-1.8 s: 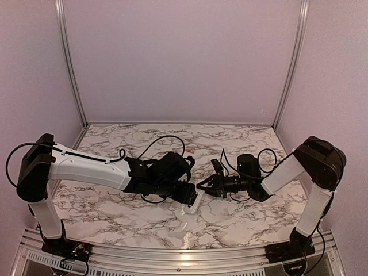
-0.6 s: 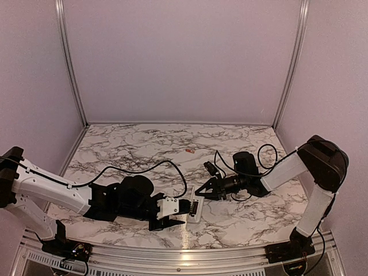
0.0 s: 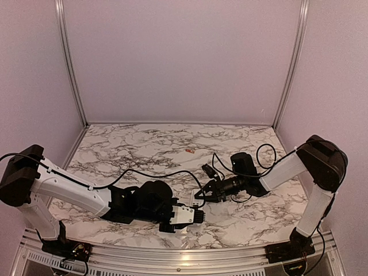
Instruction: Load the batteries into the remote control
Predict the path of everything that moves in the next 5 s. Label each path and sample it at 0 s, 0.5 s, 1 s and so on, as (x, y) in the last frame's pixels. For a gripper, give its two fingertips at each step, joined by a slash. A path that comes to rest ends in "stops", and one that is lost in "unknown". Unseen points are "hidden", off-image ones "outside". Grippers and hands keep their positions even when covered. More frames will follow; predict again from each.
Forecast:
white remote control: (195, 208) (194, 210) (195, 204) (197, 198) (198, 191) (197, 178) hidden hidden hidden (204, 172) (199, 178)
black battery: hidden hidden hidden hidden hidden (194, 182) hidden hidden hidden (197, 189) (205, 187)
robot's left gripper: (193, 215)/(192, 224) (194, 218)/(193, 225) (193, 219)/(193, 222) (194, 218)/(194, 221) (192, 210)/(192, 218) (157, 166)/(175, 180) (151, 171)/(169, 180) (151, 174)/(169, 182) (145, 176)/(163, 183) (153, 179)/(161, 184) (167, 171)/(177, 181)
robot's right gripper: (195, 197)/(196, 198) (195, 199)/(196, 200) (195, 200)/(196, 201) (195, 201)/(196, 202) (197, 196)/(199, 197) (194, 166)/(197, 166) (188, 177)/(191, 175) (185, 182)/(188, 178) (185, 188)/(188, 184) (198, 166)/(201, 163) (195, 171)/(198, 169)

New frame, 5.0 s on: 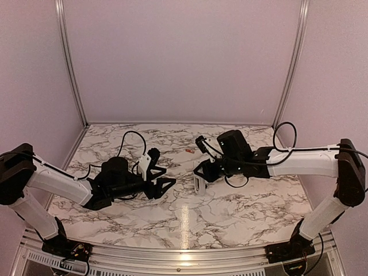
white remote control: (200, 178) (191, 176) (191, 174) (189, 162) (193, 159) (196, 164) (217, 164) (232, 167) (235, 173) (238, 178) (227, 187)
black battery: (205, 187) (206, 192) (206, 192) (206, 192) (206, 192) (206, 192) (206, 192) (206, 192) (206, 192) hidden (180, 201)
robot's left gripper: (166, 171)/(176, 181) (181, 180)/(188, 187) (188, 181)/(190, 183) (189, 171)/(190, 172) (193, 168)/(194, 169) (195, 173)/(197, 173) (192, 172)/(201, 175) (194, 179)/(203, 185) (200, 183)/(207, 189) (205, 191)/(207, 193) (180, 201)/(181, 202)
robot's right gripper: (195, 171)/(198, 169) (189, 168)/(190, 166) (188, 166)/(191, 164) (190, 159)/(192, 158) (190, 157)/(191, 157) (192, 152)/(194, 152) (207, 152)/(208, 152) (231, 155)/(232, 156) (233, 161)/(234, 162) (236, 165)/(237, 166) (224, 175)/(225, 176)

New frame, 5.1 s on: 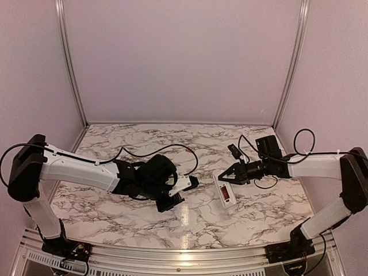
white remote control: (224, 189) (204, 208) (197, 219) (195, 223) (195, 225) (195, 225) (195, 225) (194, 225) (193, 219) (190, 207) (188, 203)
black battery: (180, 201) hidden hidden hidden hidden hidden hidden hidden (193, 222) (192, 210) (189, 205)
robot's left gripper: (180, 200)/(180, 201) (190, 205)/(190, 207) (195, 220)/(194, 221) (198, 227)/(197, 229) (197, 229)/(197, 231) (199, 229)/(197, 233) (198, 227)/(194, 237) (196, 224)/(190, 241) (188, 177)/(195, 211) (153, 177)/(170, 189) (166, 198)/(181, 207)
robot's right gripper: (219, 178)/(220, 179) (193, 196)/(194, 197) (183, 211)/(184, 212) (179, 214)/(179, 215) (179, 217)/(179, 218) (179, 217)/(179, 218) (179, 217)/(179, 218) (178, 216)/(179, 217) (180, 209)/(181, 210) (183, 196)/(184, 197) (178, 187)/(179, 189)

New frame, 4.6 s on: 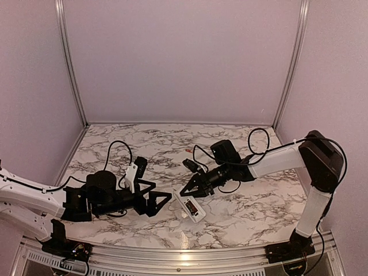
white remote control: (189, 206) (187, 202) (186, 199) (185, 199) (185, 199) (185, 197) (187, 194) (188, 194) (189, 192) (190, 191) (192, 188)
black battery: (190, 208) (189, 204) (187, 201) (186, 200) (186, 201) (187, 199) (188, 196) (189, 195) (190, 195) (191, 195) (191, 191)
robot's left gripper: (155, 185)/(171, 196) (170, 199)/(184, 208) (177, 199)/(191, 209) (180, 201)/(191, 208) (180, 201)/(189, 207) (181, 202)/(187, 204) (183, 200)/(188, 201) (184, 200)/(190, 201) (178, 193)/(187, 193) (177, 190)/(189, 190) (182, 189)/(192, 188)
robot's right gripper: (182, 194)/(183, 195) (178, 187)/(179, 189) (178, 186)/(179, 188) (178, 186)/(179, 187) (177, 186)/(178, 188) (177, 185)/(178, 187) (178, 183)/(179, 184) (180, 183)/(181, 184) (182, 179)/(183, 180) (182, 180)/(183, 182) (183, 178)/(184, 179)

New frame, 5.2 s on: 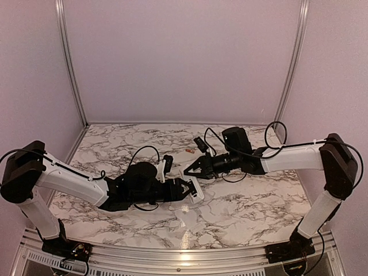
white remote control: (192, 185) (190, 179) (193, 177) (212, 172) (226, 170) (227, 174) stops
black battery: (191, 187) (190, 182) (192, 181) (211, 176) (225, 174) (225, 177) stops
red battery: (190, 151) (190, 151) (190, 151) hidden hidden (190, 151) (190, 151) (190, 151) (186, 154) (177, 162) (172, 165)
robot's left gripper: (183, 189)/(193, 187) (184, 185)/(191, 182) (179, 182)/(193, 179) (175, 153)/(192, 156) (178, 147)/(195, 152) (180, 143)/(193, 147) (184, 141)/(193, 143) (181, 144)/(190, 146) (180, 149)/(187, 151) (171, 157)/(178, 160) (164, 162)/(171, 165)
robot's right gripper: (184, 173)/(186, 174) (184, 167)/(186, 168) (187, 164)/(189, 165) (213, 160)/(214, 161) (224, 158)/(225, 159) (224, 160)/(225, 162) stops

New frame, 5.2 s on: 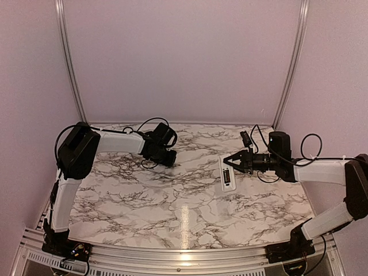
white remote control: (227, 173) (227, 174) (224, 179) (219, 186) (217, 173) (205, 170) (202, 168) (202, 168) (203, 169) stops
black battery: (226, 177) (226, 177) (223, 183) (219, 190) (216, 177) (203, 174) (200, 171) (200, 171) (201, 173) stops
red battery: (172, 165) (171, 166) hidden hidden hidden (180, 167) hidden hidden hidden hidden (160, 195)
robot's left gripper: (167, 161)/(172, 162) (166, 165)/(168, 165) (164, 189)/(166, 190) (167, 202)/(168, 203) (165, 199)/(166, 200) (174, 165)/(175, 166) (175, 161)/(177, 161) (160, 190)/(162, 191) (158, 194)/(165, 196) (153, 186)/(174, 194) (181, 175)/(201, 183)
robot's right gripper: (225, 160)/(225, 162) (224, 161)/(225, 162) (218, 168)/(219, 169) (213, 174)/(213, 175) (213, 161)/(214, 162) (205, 160)/(206, 161) (201, 157)/(201, 158) (203, 156)/(204, 157) (204, 157)/(205, 158) (204, 158)/(205, 159) (200, 156)/(201, 157)

